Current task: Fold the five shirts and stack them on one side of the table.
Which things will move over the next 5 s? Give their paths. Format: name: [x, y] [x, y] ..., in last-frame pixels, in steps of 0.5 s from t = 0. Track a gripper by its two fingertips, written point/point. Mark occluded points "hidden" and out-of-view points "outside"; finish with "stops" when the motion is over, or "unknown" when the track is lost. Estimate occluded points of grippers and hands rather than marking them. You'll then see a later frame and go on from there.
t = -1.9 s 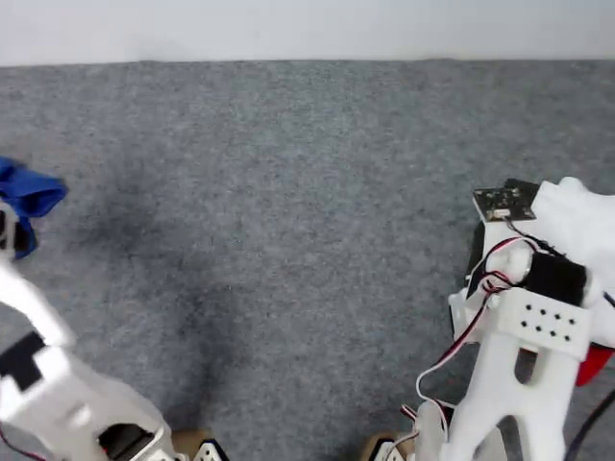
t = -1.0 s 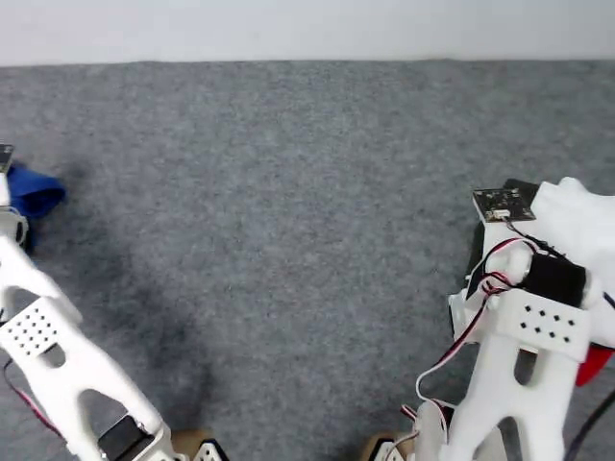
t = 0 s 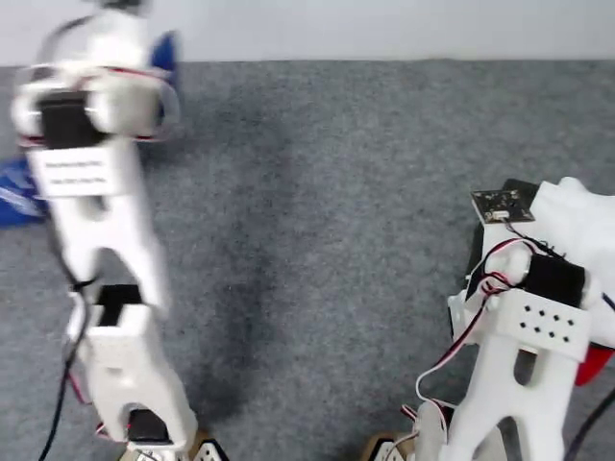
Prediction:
blue T-shirt: [79, 157] [243, 194] [263, 218] [265, 219] [265, 219] [265, 219] [265, 219] [267, 219] [283, 244] [281, 248] [281, 249]
left gripper: [144, 109]/[151, 108] [303, 148]/[330, 139] [226, 170]/[275, 149] [95, 186]/[129, 172] [87, 214]/[115, 202] [103, 220]/[123, 212] [107, 207]/[112, 205] [100, 194]/[107, 191] [125, 287]/[132, 285] [111, 295]/[118, 292] [110, 295]/[116, 292]
right gripper: [474, 303]/[481, 305] [472, 307]/[480, 309] [472, 307]/[480, 309] [472, 307]/[480, 309] [471, 308]/[479, 310] [470, 309]/[478, 311] [470, 309]/[478, 311] [458, 280]/[468, 280] [392, 223]/[406, 219] [333, 196]/[352, 187] [291, 197]/[312, 187]

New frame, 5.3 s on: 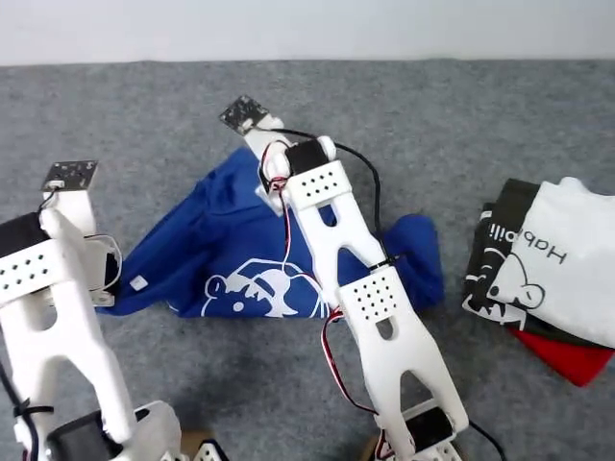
blue T-shirt: [281, 249] [280, 256] [279, 263] [279, 259] [279, 259] [279, 258] [280, 249] [288, 220] [306, 164] [297, 160] [310, 217]
left gripper: [110, 295]/[116, 292] [110, 295]/[116, 292] [109, 294]/[116, 292] [109, 293]/[115, 290] [109, 293]/[115, 290] [108, 292]/[115, 289] [104, 284]/[111, 281] [97, 235]/[104, 232] [96, 126]/[104, 125] [26, 63]/[36, 61] [15, 100]/[22, 98]
right gripper: [274, 209]/[293, 199] [295, 228]/[302, 224] [325, 240]/[334, 235] [312, 214]/[333, 205] [293, 214]/[311, 204] [294, 209]/[302, 204] [296, 174]/[303, 170] [332, 128]/[340, 123] [431, 71]/[441, 66] [558, 43]/[571, 40] [579, 120]/[590, 115]

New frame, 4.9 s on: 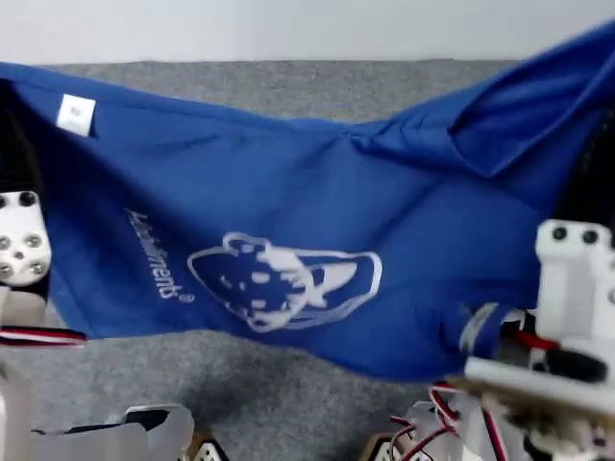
blue T-shirt: [313, 215] [298, 226] [287, 237] [289, 247] [292, 257] [293, 269] [292, 279] [289, 284] stops
left gripper: [0, 94]/[7, 92] [76, 122]/[83, 122] [138, 148]/[144, 149] [139, 170]/[145, 171] [140, 192]/[146, 193] [144, 217]/[150, 217] [149, 238]/[156, 237] [149, 244]/[155, 243] [140, 245]/[153, 241] [119, 240]/[150, 230] [122, 233]/[144, 224]
right gripper: [602, 120]/[613, 115] [490, 117]/[500, 113] [402, 119]/[409, 115] [401, 138]/[409, 134] [401, 158]/[409, 154] [401, 194]/[408, 190] [399, 260]/[407, 257] [397, 316]/[405, 312] [397, 327]/[409, 321] [396, 315]/[417, 305] [381, 277]/[403, 266]

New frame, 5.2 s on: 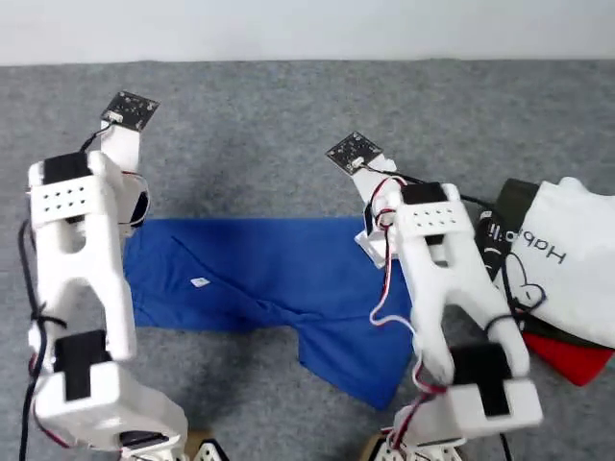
left gripper: [123, 230]/[141, 222] [132, 225]/[151, 217] [141, 220]/[161, 212] [144, 229]/[161, 222] [158, 230]/[176, 221] [141, 204]/[161, 195] [185, 241]/[202, 241] [178, 248]/[193, 248] [171, 255]/[184, 255] [162, 268]/[174, 269] [151, 286]/[163, 288]
right gripper: [376, 262]/[397, 251] [375, 243]/[395, 233] [375, 224]/[394, 215] [368, 239]/[385, 231] [374, 233]/[390, 226] [366, 219]/[383, 212] [396, 230]/[407, 228] [407, 226]/[418, 225] [418, 223]/[429, 222] stops

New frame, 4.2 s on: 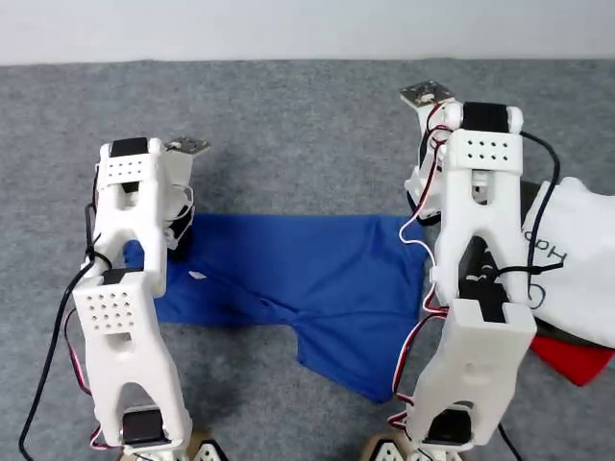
left gripper: [168, 257]/[181, 258] [158, 275]/[170, 277] [147, 293]/[159, 295] [136, 287]/[151, 285] [125, 275]/[145, 268] [138, 292]/[154, 289] [145, 305]/[159, 304] [132, 302]/[151, 296] [146, 330]/[161, 328] [152, 324]/[170, 320] [213, 327]/[231, 328]
right gripper: [423, 222]/[433, 221] [423, 222]/[433, 221] [423, 222]/[433, 221] [412, 222]/[423, 221] [399, 222]/[410, 220] [400, 223]/[412, 221] [404, 224]/[416, 222] [405, 225]/[417, 224] [399, 239]/[411, 237] [403, 241]/[415, 239] [470, 273]/[482, 274]

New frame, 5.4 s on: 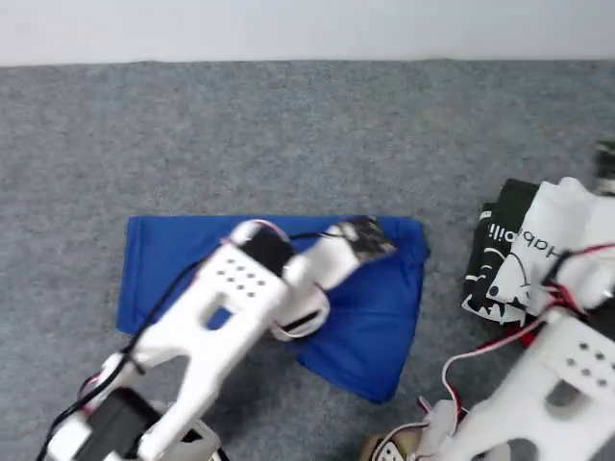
blue T-shirt: [284, 285] [284, 285] [284, 285] [280, 280] [276, 276] stops
left gripper: [284, 336]/[302, 346] [340, 357]/[357, 373] [347, 368]/[357, 378] [347, 339]/[356, 347] [347, 309]/[354, 315] [345, 278]/[355, 284] [358, 318]/[370, 328] [356, 331]/[368, 340] [360, 322]/[367, 328] [376, 341]/[384, 348] [366, 343]/[380, 352]
right gripper: [550, 312]/[560, 318] [586, 351]/[596, 358] stops

